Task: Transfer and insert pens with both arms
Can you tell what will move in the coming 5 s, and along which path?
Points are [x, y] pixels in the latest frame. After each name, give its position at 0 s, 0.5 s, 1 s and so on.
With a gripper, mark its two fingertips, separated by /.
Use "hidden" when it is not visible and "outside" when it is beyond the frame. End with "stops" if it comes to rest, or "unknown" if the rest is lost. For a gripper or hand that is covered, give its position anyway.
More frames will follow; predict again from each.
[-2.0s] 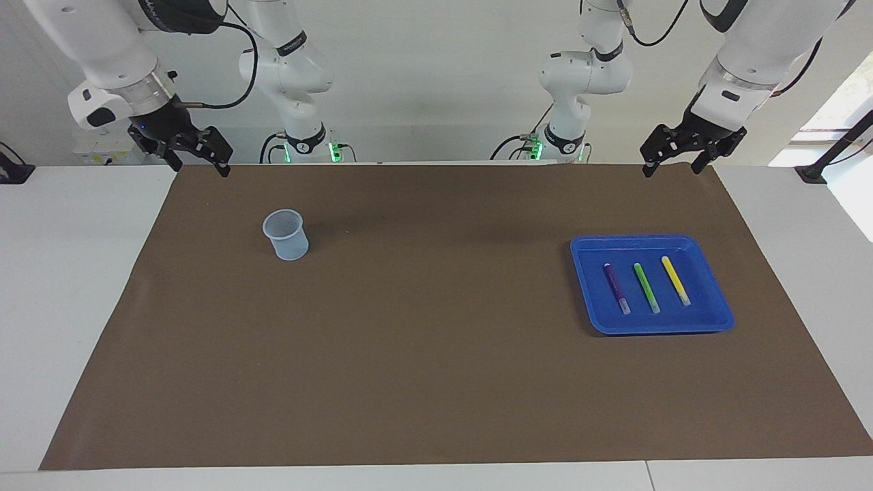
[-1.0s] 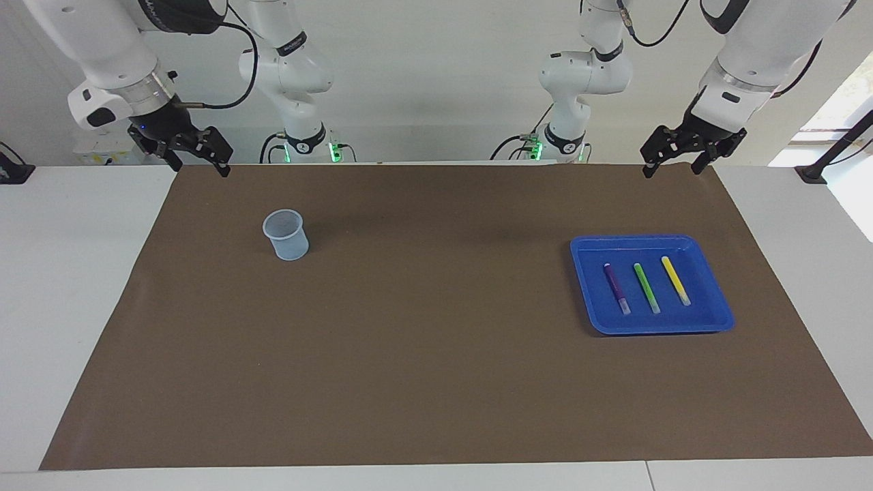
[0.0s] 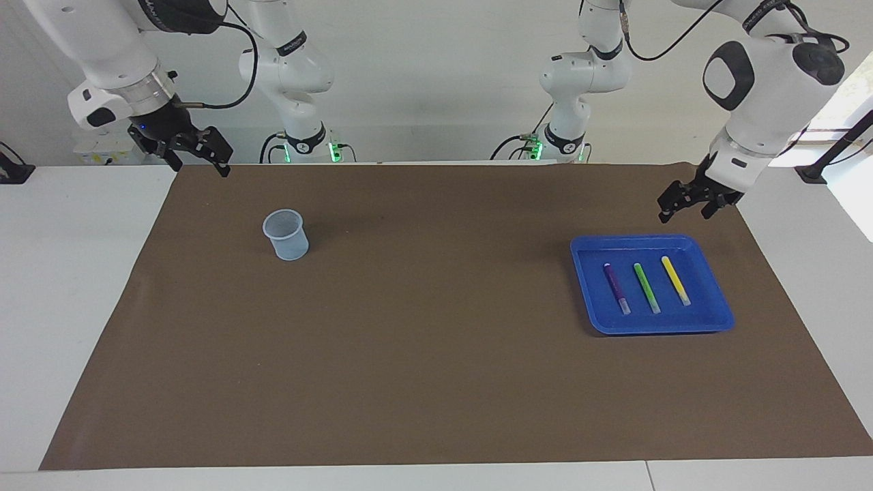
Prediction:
yellow pen: [675, 281] [675, 281] [675, 281] [675, 281] [675, 281] [671, 281] [676, 270] [642, 226] [560, 175] [494, 162] [444, 157]
robot's left gripper: [670, 227]/[709, 222] [679, 276]/[715, 272] [666, 285]/[701, 283] [661, 287]/[691, 286] [665, 287]/[684, 287] [672, 288]/[678, 287] [676, 280]/[682, 279] [650, 238]/[654, 235] [566, 182]/[567, 177] [491, 170]/[491, 163] [447, 167]/[446, 160]
robot's right gripper: [180, 168]/[225, 173] [180, 168]/[225, 173] [180, 168]/[225, 173] [180, 168]/[225, 173] [180, 168]/[225, 173] [180, 168]/[225, 173] [180, 168]/[225, 173] [181, 168]/[226, 173] [229, 169]/[271, 166] [282, 148]/[312, 134] [362, 131]/[397, 115]

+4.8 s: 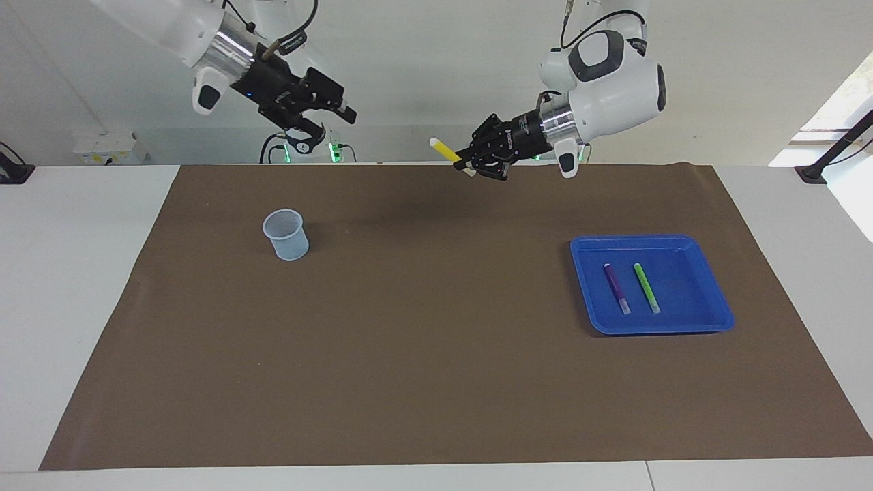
yellow pen: [452, 157] [434, 157] [434, 157] [435, 157] [435, 158] [430, 159] [368, 173] [315, 179] [286, 192] [280, 209] [284, 233]
robot's left gripper: [458, 166]/[458, 159] [436, 165]/[435, 159] [438, 165]/[436, 158] [439, 165]/[437, 158] [441, 166]/[439, 159] [444, 171]/[439, 150] [457, 179]/[446, 140] [474, 188]/[460, 148] [495, 194]/[484, 156] [545, 203]/[550, 173] [618, 217]/[639, 195]
robot's right gripper: [320, 135]/[352, 121] [393, 132]/[430, 117] [404, 148]/[438, 135] [415, 149]/[439, 140] [422, 150]/[429, 147] [420, 151]/[427, 149] [372, 170]/[379, 168] [296, 180]/[304, 177] [275, 194]/[283, 191] [276, 211]/[284, 209] [273, 217]/[283, 214]

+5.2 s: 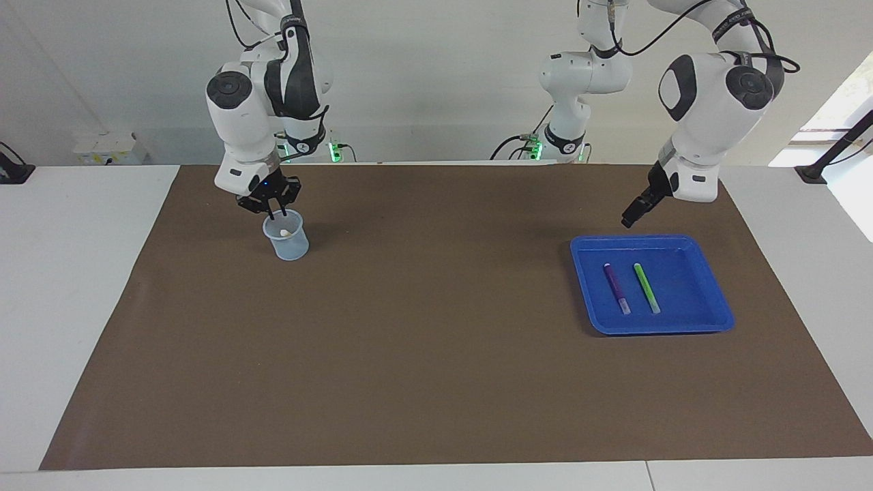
green pen: [647, 288] [647, 288] [647, 288] [647, 288] [647, 288] [650, 280] [639, 234] [583, 188] [534, 171] [507, 162] [507, 162]
robot's left gripper: [635, 232]/[661, 213] [656, 269]/[692, 264] [637, 280]/[672, 280] [635, 289]/[662, 290] [645, 291]/[651, 291] [647, 283]/[653, 283] [645, 241]/[649, 239] [575, 190]/[578, 186] [514, 170]/[515, 164] [506, 167]/[507, 161] [506, 168]/[507, 162]
robot's right gripper: [272, 218]/[284, 214] [260, 209]/[300, 197] [306, 200]/[343, 185] [368, 188]/[399, 175] [426, 180]/[452, 173] [437, 173]/[464, 168] [445, 178]/[472, 172] [463, 169]/[489, 159] [483, 159]/[511, 147] [485, 160]/[509, 149] [491, 157]/[506, 151]

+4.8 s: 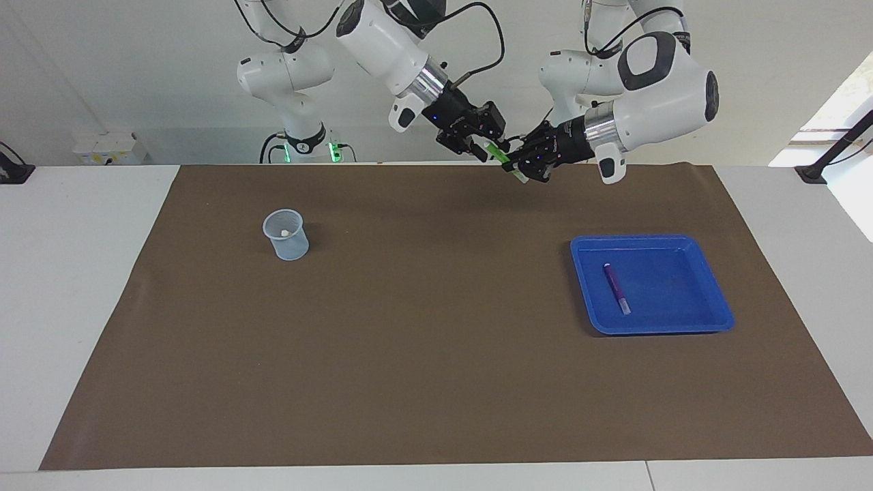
green pen: [507, 162] [506, 162] [490, 170] [381, 179] [304, 192] [287, 205] [290, 220] [290, 236] stops
robot's left gripper: [506, 168]/[507, 162] [505, 168]/[506, 162] [506, 172]/[507, 162] [526, 189]/[530, 156] [565, 213]/[579, 189] [596, 250]/[624, 235] [608, 268]/[643, 265] [601, 285]/[635, 285] [602, 290]/[634, 289] [608, 292]/[626, 292] [614, 293]/[620, 293]
robot's right gripper: [487, 159]/[508, 150] [496, 155]/[503, 152] [487, 161]/[494, 159] [378, 172]/[385, 169] [279, 186]/[287, 183] [281, 198]/[288, 194] [275, 206]/[295, 197] [316, 200]/[353, 180] [421, 179]/[454, 168] [457, 163]/[484, 157] [461, 160]/[488, 153]

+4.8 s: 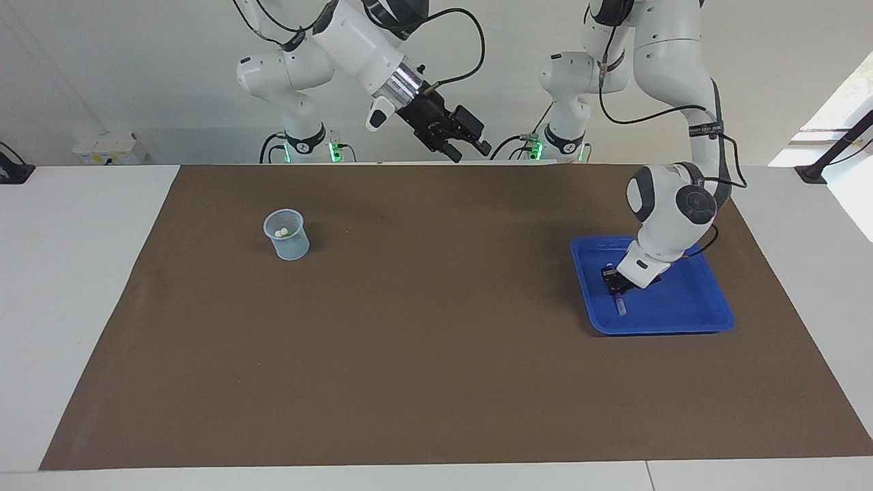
purple pen: [615, 289] [611, 259] [608, 229] [564, 197] [511, 165] [507, 162] [507, 162] [508, 162] [510, 162] [509, 161] [420, 166]
robot's left gripper: [614, 293]/[620, 293] [617, 284]/[624, 284] [607, 231]/[612, 228] [530, 182]/[532, 177] [507, 169]/[509, 163] [508, 167]/[509, 161] [508, 167]/[510, 161] [509, 167]/[510, 161] [511, 168]/[513, 162] [514, 177]/[517, 155] [527, 184]/[531, 152]
robot's right gripper: [461, 160]/[488, 153] [461, 160]/[488, 153] [464, 159]/[490, 152] [476, 153]/[502, 144] [484, 150]/[506, 142] [494, 147]/[512, 140] [496, 148]/[510, 143] [495, 149]/[508, 145] [498, 150]/[503, 149] [492, 153]/[497, 151] [394, 161]/[401, 159]

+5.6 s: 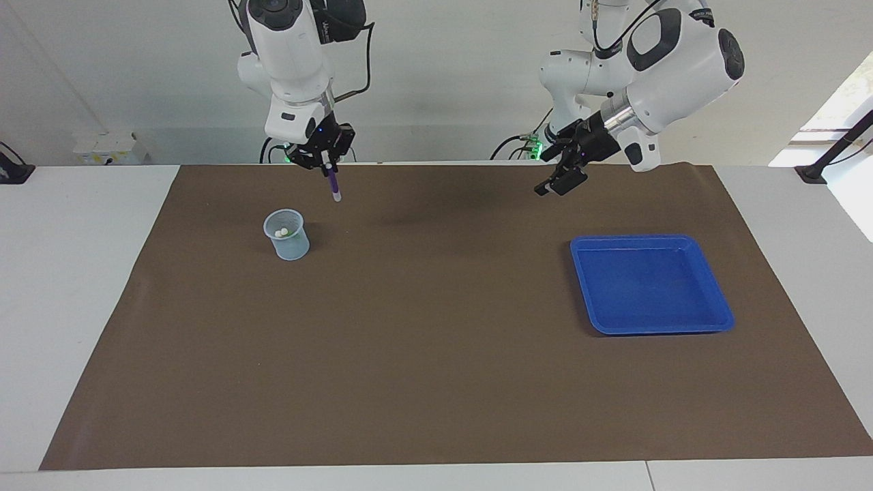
purple pen: [331, 179] [291, 203] [290, 213] [289, 241] stops
robot's left gripper: [543, 194]/[545, 164] [562, 202]/[578, 179] [613, 187]/[647, 173] [642, 152]/[686, 145] [637, 152]/[683, 149] [632, 157]/[677, 155] stops
robot's right gripper: [302, 183]/[309, 179] [286, 196]/[292, 192] [285, 201]/[291, 196] [272, 205]/[300, 185] [269, 193]/[309, 175] [209, 155]/[259, 143] [194, 162]/[246, 153] [171, 161]/[223, 158] [174, 170]/[225, 167] [174, 174]/[224, 172] [180, 174]/[230, 171]

